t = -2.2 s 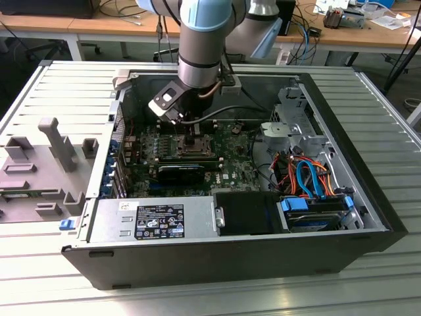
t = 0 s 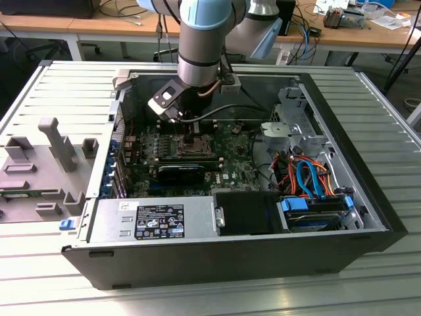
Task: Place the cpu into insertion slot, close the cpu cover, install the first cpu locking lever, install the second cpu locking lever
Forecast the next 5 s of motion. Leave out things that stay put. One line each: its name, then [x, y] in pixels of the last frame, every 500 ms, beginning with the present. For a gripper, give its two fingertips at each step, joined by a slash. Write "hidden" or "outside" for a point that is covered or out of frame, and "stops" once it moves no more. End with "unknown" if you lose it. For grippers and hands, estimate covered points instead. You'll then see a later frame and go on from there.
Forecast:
gripper: [187, 143]/[187, 143] [195, 140]/[195, 140] [195, 137]/[195, 136] stops

